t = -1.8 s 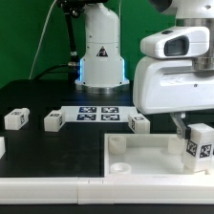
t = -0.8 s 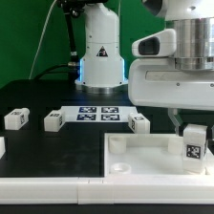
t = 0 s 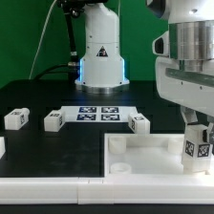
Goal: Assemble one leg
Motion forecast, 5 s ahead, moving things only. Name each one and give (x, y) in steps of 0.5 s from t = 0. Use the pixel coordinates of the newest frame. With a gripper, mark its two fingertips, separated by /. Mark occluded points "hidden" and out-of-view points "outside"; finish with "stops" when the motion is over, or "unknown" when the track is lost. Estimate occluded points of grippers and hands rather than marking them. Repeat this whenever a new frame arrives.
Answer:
gripper: (196, 136)/(209, 141) (183, 137)/outside (183, 138)/outside (180, 142)/outside (192, 140)/(210, 138) (190, 140)/(210, 139) (186, 139)/(206, 141) (186, 137)/(200, 142) (188, 137)/(200, 142) (181, 134)/outside (177, 138)/outside

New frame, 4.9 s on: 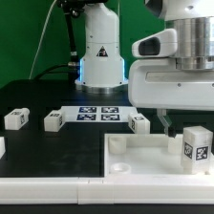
white table leg with markers: (197, 153) (197, 153) (196, 153) (195, 153) (196, 153) (197, 153) (197, 153) (197, 153) (197, 153) (196, 153) (180, 152)
white square tabletop: (160, 158) (160, 158) (160, 158) (160, 158) (160, 158) (160, 158) (160, 158) (160, 158) (160, 158) (160, 158) (147, 156)
gripper: (177, 138)/outside (176, 140)/outside (186, 140)/(209, 139) (185, 138)/(204, 141) (188, 136)/(201, 141) (185, 134)/(205, 144) (179, 134)/outside (178, 136)/outside (175, 139)/outside (187, 139)/(207, 138) (170, 136)/(189, 140)

